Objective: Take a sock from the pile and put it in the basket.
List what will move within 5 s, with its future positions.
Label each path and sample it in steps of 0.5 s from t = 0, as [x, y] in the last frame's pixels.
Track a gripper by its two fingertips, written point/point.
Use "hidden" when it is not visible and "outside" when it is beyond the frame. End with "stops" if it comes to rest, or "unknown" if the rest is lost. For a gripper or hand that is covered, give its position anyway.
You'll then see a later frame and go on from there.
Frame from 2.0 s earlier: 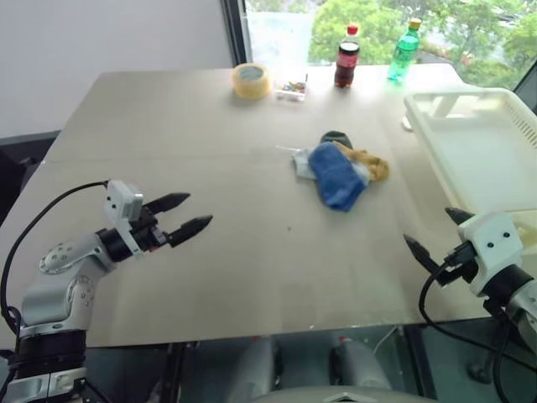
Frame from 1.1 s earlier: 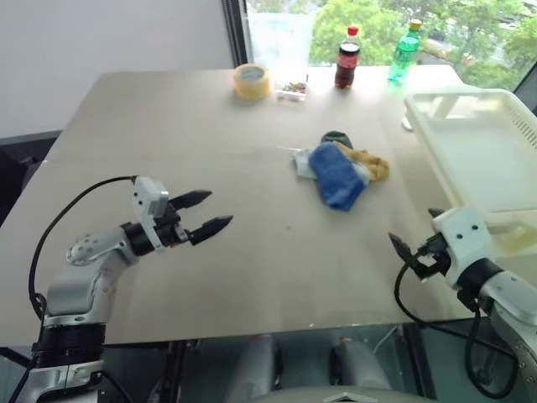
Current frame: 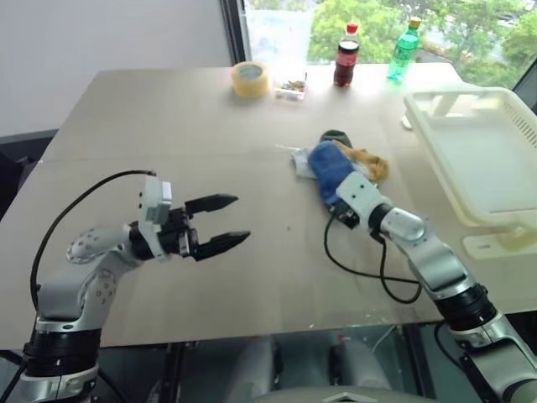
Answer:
blue ankle sock: [336, 176] [336, 176] [335, 176] [292, 194] [257, 209] [255, 214] [260, 213] [257, 209] [234, 229] [221, 256] [213, 256]
left gripper: [238, 197]/[251, 233] [236, 203]/[249, 238] [234, 205]/[248, 239] [222, 206]/[236, 238] [213, 209]/[227, 240] [219, 203]/[232, 235] [236, 180]/[253, 203] [260, 177]/[265, 186] [232, 197]/[235, 203] [210, 223]/[214, 231] [206, 218]/[212, 238]
right gripper: [324, 200]/[349, 184] [326, 202]/[347, 190] [328, 202]/[337, 196] [281, 219]/[289, 212] [243, 234]/[251, 227] [250, 240]/[261, 218] [295, 236]/[313, 204] [325, 236]/[351, 205] [319, 239]/[344, 206] [299, 242]/[319, 209] [277, 250]/[294, 219]

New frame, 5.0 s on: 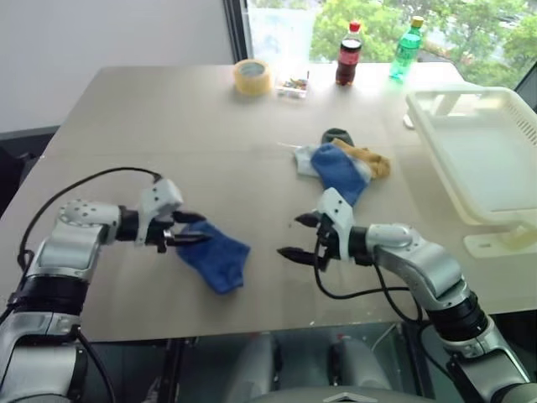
blue ankle sock: [213, 256] [240, 238] [267, 225] [280, 225] [284, 238] [288, 250] stops
blue ankle sock: [336, 176] [336, 176] [336, 176] [336, 176] [336, 176] [336, 176] [334, 176] [331, 175] [328, 175] [331, 174] [298, 189]
left gripper: [206, 218]/[212, 238] [232, 212]/[236, 216] [244, 211]/[247, 216] [245, 220]/[248, 226] [248, 219]/[254, 228] [251, 217]/[259, 229] [243, 211]/[254, 228] [230, 204]/[243, 228] [232, 194]/[249, 219] [232, 195]/[252, 220] [224, 200]/[244, 225]
right gripper: [277, 250]/[294, 219] [300, 239]/[322, 211] [311, 231]/[325, 213] [316, 227]/[321, 219] [332, 207]/[342, 197] [348, 186]/[362, 175] [328, 174]/[341, 163] [307, 166]/[322, 154] [310, 171]/[322, 160] [311, 161]/[318, 155] [281, 184]/[286, 179]

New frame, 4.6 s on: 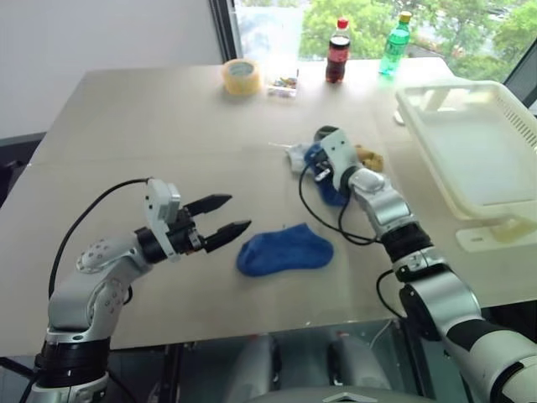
blue ankle sock: [288, 250] [285, 253] [282, 256] [282, 256] [282, 256] [282, 256] [284, 257] [287, 255] [297, 235] [314, 208] [312, 210]
blue ankle sock: [331, 173] [290, 194] [249, 214] [261, 211] [265, 213] [275, 252] [280, 252] [286, 252] [296, 232] [314, 205] [312, 207]
left gripper: [232, 196]/[252, 222] [222, 201]/[242, 225] [211, 207]/[232, 229] [234, 196]/[246, 208] [242, 216]/[246, 220] [248, 263]/[249, 268] [246, 267]/[251, 275] [247, 259]/[257, 272] [248, 228]/[259, 238] [252, 205]/[262, 211] [259, 209]/[269, 216]
right gripper: [310, 160]/[316, 155] [273, 190]/[278, 185] [236, 219]/[240, 215] [293, 222]/[297, 217] [301, 202]/[304, 198] [322, 247]/[325, 243] [323, 237]/[328, 229] [321, 241]/[327, 229] [322, 231]/[327, 223] [340, 215]/[344, 209] [341, 217]/[345, 211]

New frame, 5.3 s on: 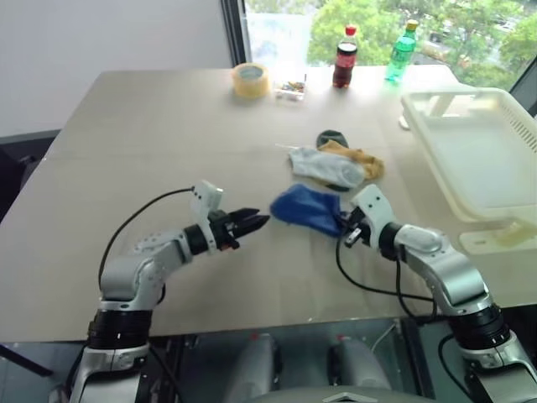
left gripper: [260, 210]/[270, 217] [258, 213]/[268, 220] [256, 210]/[266, 218] [268, 212]/[277, 219] [293, 213]/[300, 220] [309, 206]/[316, 219] [262, 208]/[268, 217] [283, 205]/[289, 214] [277, 203]/[285, 218] [289, 204]/[297, 220] [297, 195]/[307, 217]
right gripper: [337, 221]/[341, 215] [321, 234]/[328, 217] [333, 216]/[339, 207] [327, 209]/[331, 204] [325, 212]/[329, 207] [325, 216]/[329, 211] [327, 217]/[331, 212] stops

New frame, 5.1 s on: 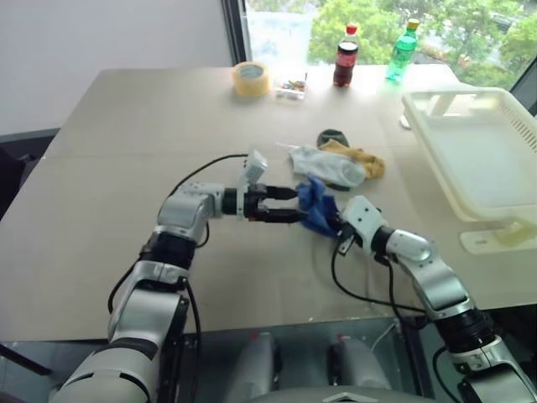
blue ankle sock: [321, 209] [324, 211] [328, 212] [327, 211] [323, 210] [321, 210] [321, 210] [320, 211] [375, 181] [487, 157] [499, 150]
blue ankle sock: [321, 207] [324, 209] [328, 210] [327, 210] [323, 208] [321, 208] [321, 208] [320, 210] [375, 180] [488, 156] [500, 148]
left gripper: [299, 193]/[309, 216] [314, 188]/[323, 207] [336, 204]/[345, 227] [335, 206]/[345, 230] [295, 181]/[306, 208] [271, 180]/[284, 209] [269, 181]/[284, 210] [264, 177]/[278, 209] [284, 176]/[296, 210] [305, 162]/[320, 196] [305, 161]/[322, 193]
right gripper: [327, 220]/[331, 215] [326, 224]/[331, 219] [340, 239]/[348, 232] [346, 244]/[359, 229] [331, 208]/[348, 191] [324, 210]/[331, 186] [324, 200]/[331, 194] [314, 216]/[324, 200] [369, 191]/[377, 178] [484, 165]/[491, 155] [493, 152]/[500, 138]

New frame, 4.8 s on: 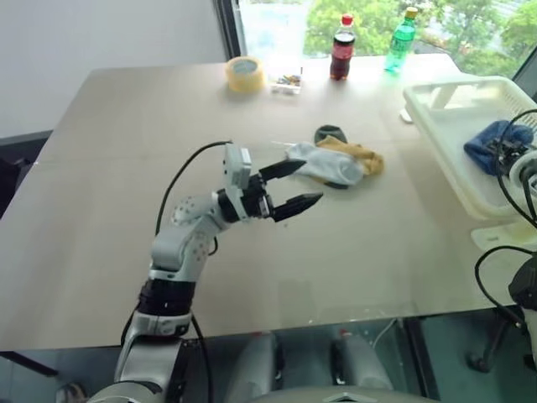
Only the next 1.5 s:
left gripper: [306, 161]/[323, 194] [302, 160]/[320, 191] [239, 174]/[260, 202] [209, 183]/[231, 209]
right gripper: [493, 149]/[498, 141] [494, 156]/[502, 134] [423, 200]/[454, 180] [396, 220]/[437, 201]

